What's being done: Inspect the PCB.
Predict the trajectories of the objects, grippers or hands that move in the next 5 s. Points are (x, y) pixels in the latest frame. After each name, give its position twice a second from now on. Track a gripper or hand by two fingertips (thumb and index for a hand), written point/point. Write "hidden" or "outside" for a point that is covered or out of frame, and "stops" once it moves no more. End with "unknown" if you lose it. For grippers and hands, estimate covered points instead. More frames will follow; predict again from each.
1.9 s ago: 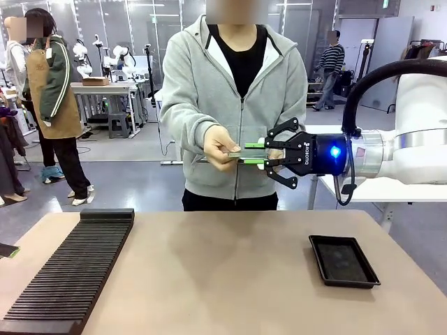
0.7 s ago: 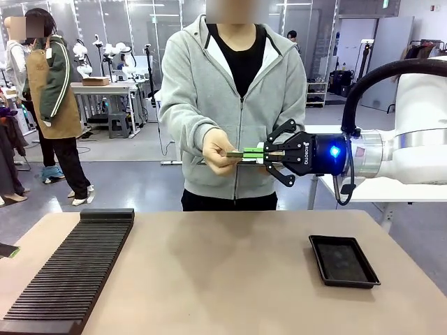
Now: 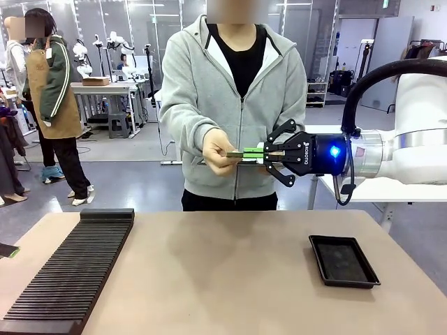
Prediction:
green circuit board: (245, 155) (246, 154) (248, 154) (254, 153) (256, 154) (256, 154) (256, 155) (256, 156) (256, 156) (257, 158) (279, 164)
black clipboard with paper: (239, 163) (239, 162) (240, 161) (243, 162) (242, 163) (239, 163) (235, 163) (231, 163) (230, 158) (231, 155) (226, 151)
dark red pen: hidden hidden hidden hidden hidden hidden hidden (228, 161) (227, 155) (229, 152) (224, 148)
hand on the left: (236, 151)/(239, 159) (237, 150)/(239, 158) (240, 149)/(240, 157) (245, 149)/(247, 156) (244, 137)/(249, 167) (233, 131)/(240, 164) (219, 127)/(229, 158) (205, 124)/(218, 151) (196, 121)/(202, 140) (197, 131)/(193, 144) (215, 142)/(207, 148)
hand on the right: (273, 154)/(258, 167) (274, 153)/(258, 167) (276, 153)/(258, 167) (278, 154)/(261, 168) (278, 154)/(260, 169) (272, 153)/(255, 169) (265, 151)/(249, 168) (258, 149)/(244, 168) (258, 146)/(242, 163) (261, 145)/(246, 159) (258, 143)/(242, 155)
robot's right gripper: (243, 153)/(243, 152) (243, 153)/(243, 152) (246, 154)/(246, 152) (252, 154)/(253, 153) (254, 154)/(254, 152) (254, 156)/(254, 154) (254, 156)/(254, 154) (254, 156)/(254, 154) (254, 156)/(254, 154) (254, 156)/(254, 155) (277, 168)/(277, 166)

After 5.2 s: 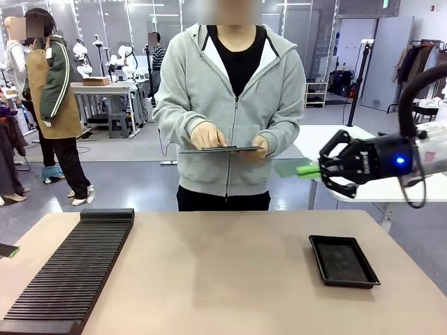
green circuit board: (293, 167) (347, 183) (350, 204) (351, 210) (350, 217) (345, 233) (341, 243) (341, 253) (344, 260) stops
black clipboard with paper: (223, 149) (219, 143) (231, 142) (234, 142) (236, 142) (236, 142) (233, 143) (229, 143) stops
dark red pen: (221, 147) (210, 109) (222, 110) (221, 112) (219, 113) (215, 112) (213, 112) (217, 110) (209, 104) (213, 126) (221, 133)
hand on the left: (225, 145)/(217, 147) (214, 107)/(215, 117) (224, 112)/(226, 119) (222, 113)/(224, 119) (220, 114)/(221, 120) (218, 113)/(218, 120) (217, 113)/(216, 120) (220, 110)/(219, 117) (215, 102)/(212, 110) (226, 124)/(220, 132) (225, 131)/(218, 137)
hand on the right: (256, 142)/(238, 153) (256, 135)/(233, 148) (262, 133)/(240, 146) (263, 134)/(241, 146) (263, 134)/(242, 146) (262, 133)/(241, 145) (260, 134)/(243, 147) (259, 134)/(240, 147) (259, 134)/(238, 147) stops
robot's right gripper: (298, 174)/(298, 173) (348, 196)/(347, 195) (353, 219)/(352, 218) (354, 219)/(353, 218) (353, 235)/(352, 234) (347, 247)/(347, 247) (342, 257)/(341, 256) (351, 264)/(334, 255) (362, 267)/(336, 256) (374, 263)/(340, 251) (374, 265)/(340, 253)

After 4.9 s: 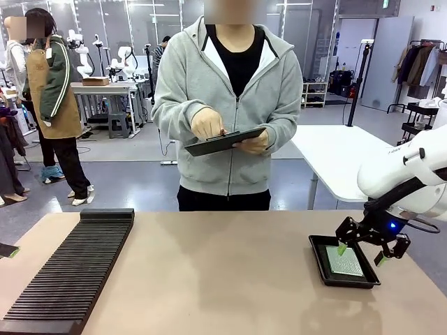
black clipboard with paper: (226, 141) (227, 143) (225, 144) (222, 145) (218, 147) (224, 148) (231, 147) (227, 147) (220, 149) stops
dark red pen: (220, 132) (223, 137) (222, 140) (219, 141) (216, 143) (221, 145) (228, 143) (225, 144) (218, 145) stops
hand on the left: (224, 131)/(218, 137) (226, 134)/(217, 140) (217, 136)/(213, 143) (201, 137)/(205, 147) (190, 139)/(199, 150) (194, 139)/(202, 152) (200, 137)/(209, 150) (197, 138)/(206, 151) (191, 141)/(199, 153) stops
hand on the right: (260, 130)/(235, 144) (260, 134)/(237, 146) (258, 137)/(236, 148) (254, 139)/(233, 149) (250, 141)/(230, 151) (255, 142)/(237, 153) (261, 141)/(244, 151) (258, 141)/(242, 152) (252, 142)/(237, 154) stops

